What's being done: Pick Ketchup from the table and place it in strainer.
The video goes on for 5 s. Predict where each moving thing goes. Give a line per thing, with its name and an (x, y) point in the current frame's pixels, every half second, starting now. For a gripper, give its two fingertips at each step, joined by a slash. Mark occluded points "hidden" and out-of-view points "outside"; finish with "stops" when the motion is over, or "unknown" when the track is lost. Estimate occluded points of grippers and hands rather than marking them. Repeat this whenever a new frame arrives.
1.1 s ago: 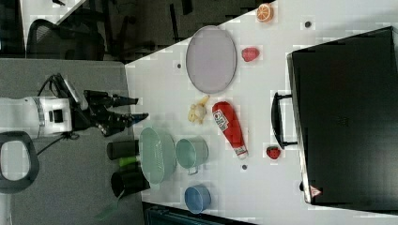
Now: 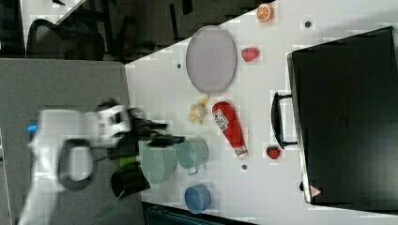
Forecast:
red ketchup bottle: (229, 127) (229, 127) (229, 127) (223, 125) (207, 119) (191, 113) (155, 123) (137, 133) (147, 141) (156, 149) (156, 149)
black robot gripper: (167, 126)/(184, 140) (215, 133)/(222, 134) (221, 123)/(226, 123) (223, 122)/(228, 122) (211, 121)/(216, 122) (200, 121)/(205, 121) (165, 131)/(169, 131) (145, 141)/(149, 141) (150, 148)/(154, 149) (153, 155)/(157, 156) (123, 138)/(133, 149)

